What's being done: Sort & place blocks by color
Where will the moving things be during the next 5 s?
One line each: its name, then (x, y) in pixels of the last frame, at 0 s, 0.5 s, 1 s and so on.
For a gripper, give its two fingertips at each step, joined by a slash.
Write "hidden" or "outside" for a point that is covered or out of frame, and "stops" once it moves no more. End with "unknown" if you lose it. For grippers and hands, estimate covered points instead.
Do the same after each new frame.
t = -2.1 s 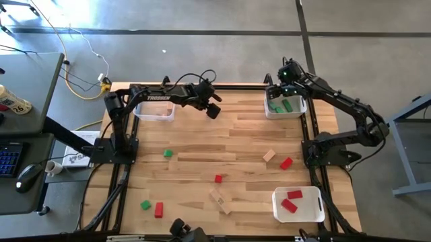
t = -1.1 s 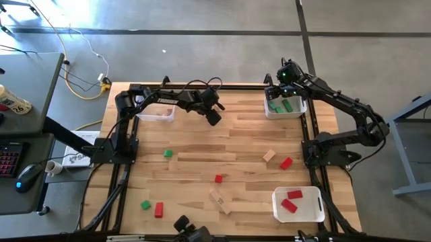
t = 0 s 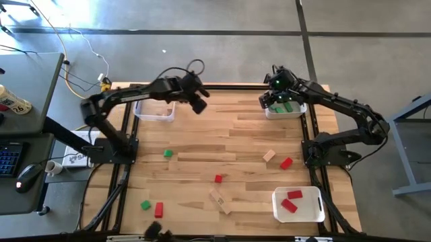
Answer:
robot's left gripper: (194, 95)/(197, 98) (164, 97)/(167, 99) (154, 105)/(159, 107) (154, 104)/(159, 106) (154, 105)/(162, 107) (159, 103)/(166, 106) (171, 99)/(178, 104) (181, 109)/(186, 116) (183, 112)/(188, 119) (184, 115)/(190, 122) (184, 116)/(190, 123)
robot's right gripper: (263, 98)/(270, 95) (260, 99)/(266, 95) (258, 100)/(264, 97) (253, 108)/(259, 104) (251, 116)/(256, 111) (253, 135)/(260, 133) (270, 149)/(280, 148) (276, 159)/(285, 155) (283, 168)/(285, 159) (286, 169)/(283, 158) (289, 169)/(286, 159)

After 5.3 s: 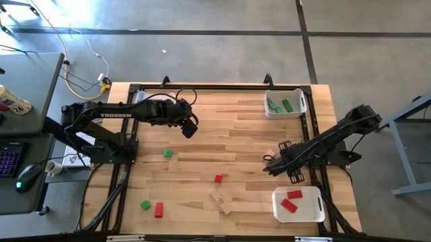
robot's left gripper: (185, 115)/(191, 122) (185, 115)/(191, 122) (185, 115)/(191, 122) (185, 115)/(191, 122) (187, 117)/(191, 125) (193, 122)/(197, 131) (191, 138)/(196, 145) (183, 154)/(188, 161) (165, 169)/(171, 176) (149, 186)/(156, 192) (139, 195)/(146, 202)
robot's right gripper: (290, 170)/(286, 160) (288, 168)/(285, 158) (287, 165)/(287, 164) (284, 163)/(284, 162) (276, 173)/(277, 172) (287, 189)/(288, 188) (293, 202)/(294, 201) (296, 204)/(296, 203) (295, 206)/(299, 201) (290, 198)/(295, 190) (284, 183)/(288, 176)

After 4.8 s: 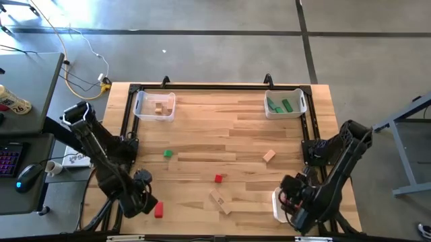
green cube: hidden hidden hidden hidden hidden (188, 163) (200, 149) (208, 136) (209, 127) (210, 122) (210, 122)
robot's left gripper: (140, 193)/(148, 200) (140, 200)/(147, 207) (141, 201)/(148, 208) (145, 205)/(149, 208) (170, 187)/(172, 190) (190, 157)/(192, 160) (205, 146)/(205, 149) (210, 137)/(209, 139) (212, 127)/(211, 129) (212, 123)/(211, 124) (212, 123)/(211, 125)
robot's right gripper: (287, 187)/(291, 180) (281, 180)/(285, 172) (281, 179)/(284, 171) (280, 179)/(284, 171) (267, 172)/(271, 163) (251, 159)/(254, 150) (229, 154)/(231, 144) (215, 143)/(217, 132) (210, 135)/(212, 122) (206, 129)/(208, 118) (206, 125)/(207, 119)

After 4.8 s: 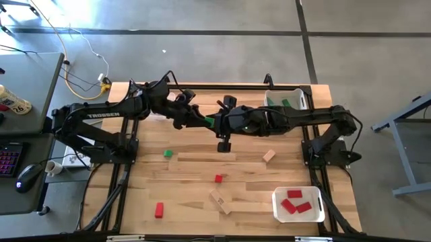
green cube: (209, 122) (211, 122) (218, 123) hidden hidden hidden hidden hidden hidden hidden hidden
robot's left gripper: (212, 124)/(211, 125) (213, 122)/(211, 125) (214, 119)/(212, 126) (210, 115)/(210, 123) (201, 109)/(205, 117) (199, 104)/(204, 113) (193, 95)/(199, 103) (187, 92)/(194, 99) (185, 89)/(192, 96) (183, 87)/(191, 93) (182, 88)/(189, 94)
robot's right gripper: (206, 125)/(207, 119) (206, 126)/(207, 120) (215, 129)/(216, 123) (235, 127)/(237, 122) (253, 117)/(257, 113) (269, 115)/(273, 112) (273, 107)/(277, 104) (276, 103)/(280, 100) (275, 106)/(279, 104) (276, 108)/(279, 106) (279, 111)/(285, 107)

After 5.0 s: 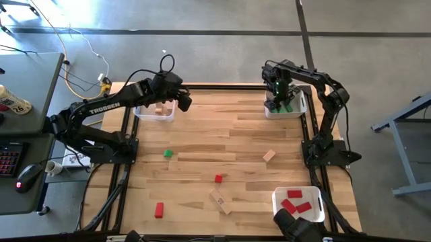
robot's left gripper: (182, 88)/(189, 94) (181, 88)/(188, 94) (183, 97)/(189, 104) (185, 99)/(191, 107) (185, 100)/(191, 108) (186, 102)/(192, 110) stops
robot's right gripper: (279, 111)/(285, 107) (280, 106)/(287, 102) (271, 117)/(277, 112) (272, 134)/(271, 123) (272, 148)/(267, 138) (270, 157)/(265, 147) (276, 156)/(271, 146) (274, 155)/(269, 146) (272, 159)/(268, 151) (270, 161)/(269, 157) (252, 161)/(252, 157)

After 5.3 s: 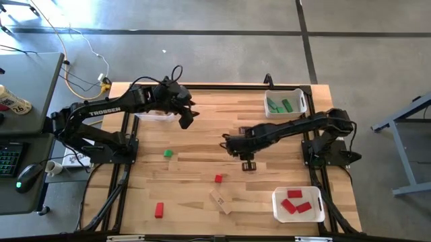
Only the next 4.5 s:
wooden rectangular block: hidden hidden (218, 108) (213, 99) (209, 97) (209, 97) (204, 93) (201, 91) hidden hidden
robot's left gripper: (195, 105)/(199, 113) (203, 107)/(204, 117) (207, 102)/(208, 112) (209, 95)/(211, 105) (211, 91)/(212, 102) (211, 95)/(212, 99) (210, 92)/(211, 97) (197, 89)/(199, 93) (176, 91)/(179, 94) (163, 93)/(167, 95)
robot's right gripper: (241, 154)/(241, 150) (226, 135)/(226, 130) (221, 113)/(222, 109) (213, 105)/(214, 100) (210, 105)/(210, 100) (210, 105)/(210, 100) (211, 102)/(213, 90) (217, 96)/(220, 84) (225, 88)/(229, 77) (230, 81)/(234, 71)

